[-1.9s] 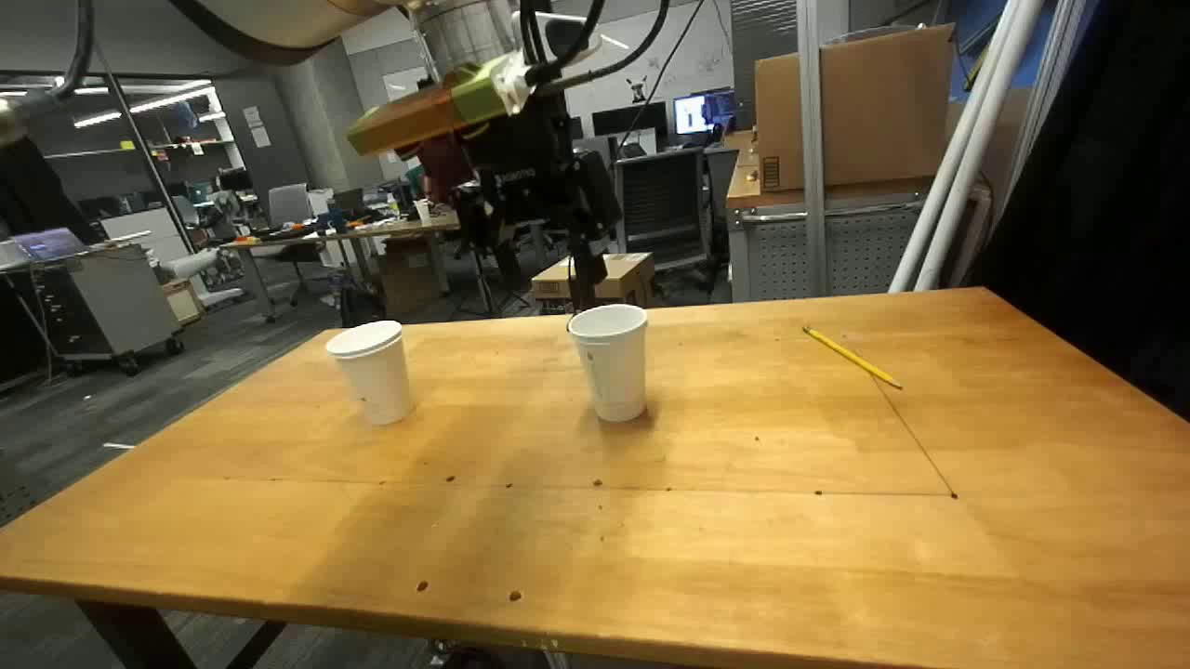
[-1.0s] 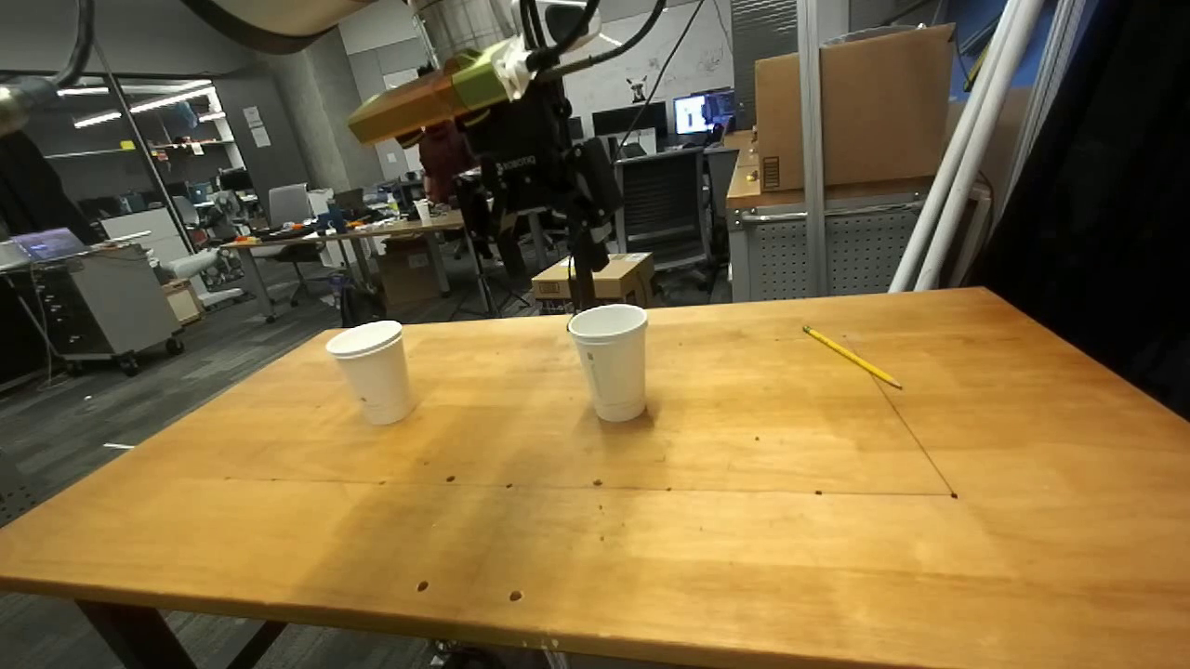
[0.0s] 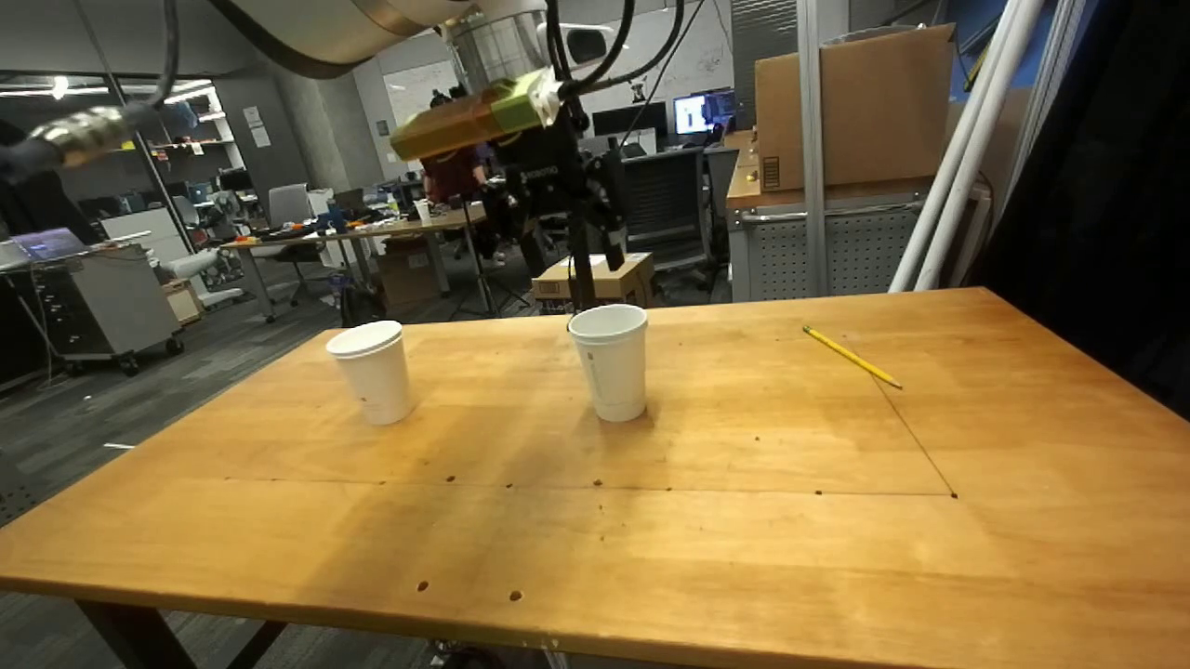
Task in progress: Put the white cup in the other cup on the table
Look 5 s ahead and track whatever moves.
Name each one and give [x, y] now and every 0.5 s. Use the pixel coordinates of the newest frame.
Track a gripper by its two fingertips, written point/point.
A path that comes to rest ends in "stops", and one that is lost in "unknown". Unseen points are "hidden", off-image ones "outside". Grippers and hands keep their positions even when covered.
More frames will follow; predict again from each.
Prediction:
white paper cup: [612, 362] [612, 362] [612, 362] [612, 362] [610, 361] [604, 359] [577, 342] [545, 321] [514, 300] [464, 283] [411, 267]
gripper: [617, 269]/[544, 277] [646, 257]/[573, 265] [673, 280]/[597, 284] [661, 309]/[587, 310] [659, 336]/[587, 337] [645, 357]/[592, 357] [622, 366]/[614, 366] [602, 361]/[602, 361] [553, 307]/[553, 307] [496, 257]/[496, 257] [439, 243]/[439, 243]

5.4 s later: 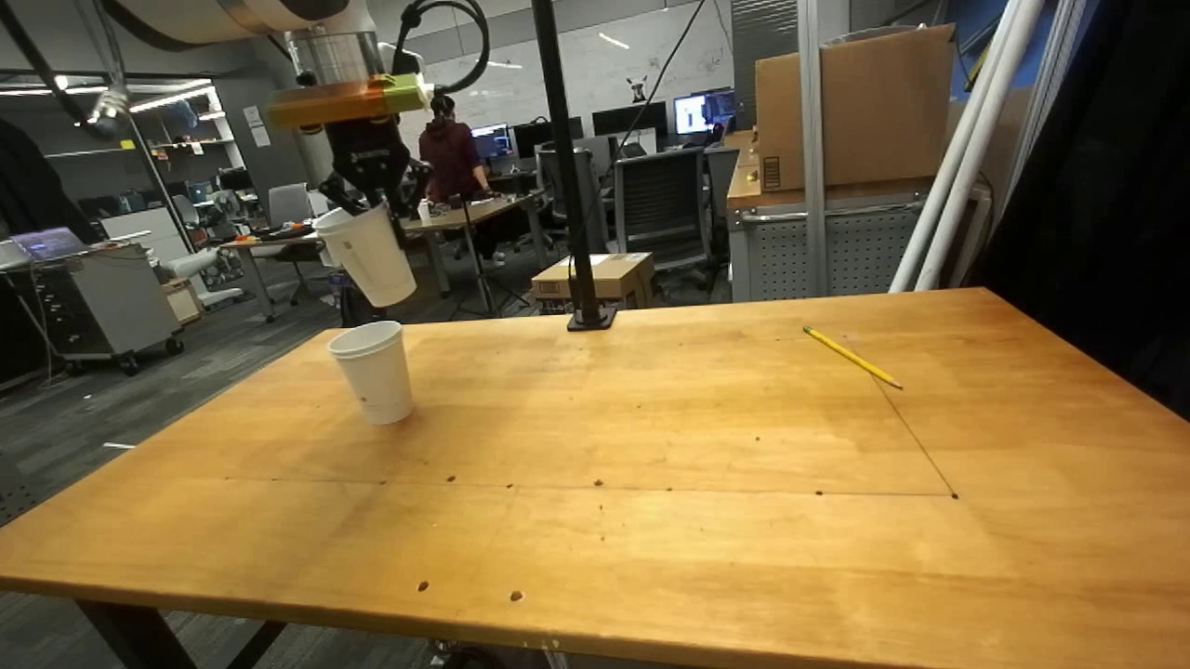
white paper cup: [368, 255] [354, 259] [333, 265] [310, 270] [310, 279] [309, 287] [324, 286] [346, 280] [356, 282] [351, 292] [364, 344]
gripper: [404, 248]/[404, 248] [391, 253]/[391, 253] [370, 258]/[370, 258] [349, 263]/[349, 263] [333, 279]/[333, 279] [335, 285]/[335, 285] [375, 278]/[375, 278] [394, 272]/[394, 272] [392, 280]/[392, 280] [389, 287]/[389, 287] [377, 302]/[369, 303]

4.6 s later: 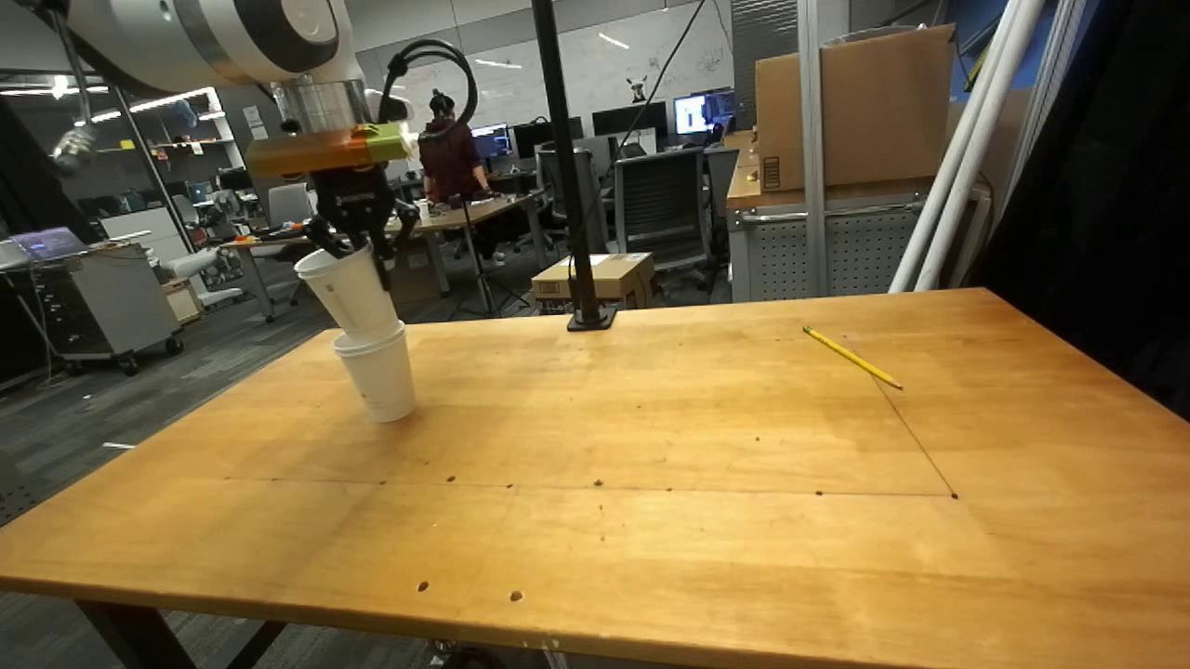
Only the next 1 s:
white paper cup: [350, 294] [367, 356] [371, 362]
gripper: [387, 290]/[387, 290] [378, 303]/[360, 307] [395, 291]/[332, 305]

